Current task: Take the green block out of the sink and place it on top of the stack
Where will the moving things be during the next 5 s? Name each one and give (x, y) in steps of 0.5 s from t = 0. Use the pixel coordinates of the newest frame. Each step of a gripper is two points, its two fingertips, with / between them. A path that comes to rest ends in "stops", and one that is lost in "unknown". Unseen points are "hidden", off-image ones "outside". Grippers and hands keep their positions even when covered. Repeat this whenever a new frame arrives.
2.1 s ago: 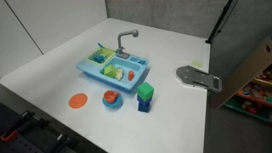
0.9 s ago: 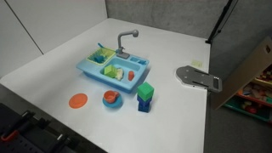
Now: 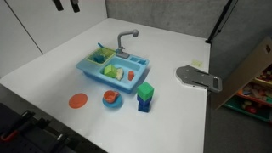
gripper: (77, 12)/(62, 11) (95, 36)/(82, 34) (107, 57)/(95, 53) (110, 65)/(99, 60) (109, 63)/(99, 58) (112, 62)/(102, 57) (119, 66)/(108, 60) (122, 66)/(113, 58) (120, 68)/(114, 59) (118, 71)/(114, 60) (116, 72)/(113, 61)

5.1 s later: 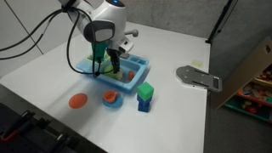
light green block: (110, 71) (110, 71) (110, 71) (109, 69) (108, 63) (110, 55) (118, 50) (127, 51) (135, 57) (142, 61) (146, 61)
gripper: (115, 73)/(113, 62) (114, 74)/(112, 63) (113, 74)/(112, 66) (113, 73)/(111, 66) (111, 64)/(108, 58) (114, 56)/(111, 50) (122, 51)/(117, 44) (133, 51)/(128, 45) (146, 60)/(141, 53) (146, 62)/(141, 55) (151, 59)/(145, 52)

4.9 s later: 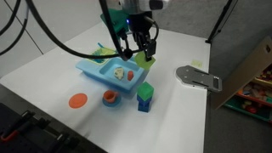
light green block: (144, 60) (149, 64) (149, 70) (149, 76) (149, 81) (147, 83) stops
gripper: (149, 60)/(143, 53) (153, 63)/(147, 55) (158, 72)/(151, 64) (155, 78)/(148, 69) (153, 82)/(147, 74) (153, 83)/(146, 73) (154, 84)/(144, 70) (148, 75)/(137, 62) (140, 64)/(129, 52) (123, 37)/(110, 28) outside

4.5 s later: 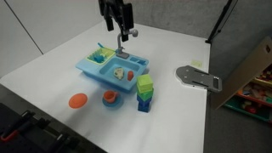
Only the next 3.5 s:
gripper: (124, 40)/(111, 30) outside outside outside outside outside outside unknown

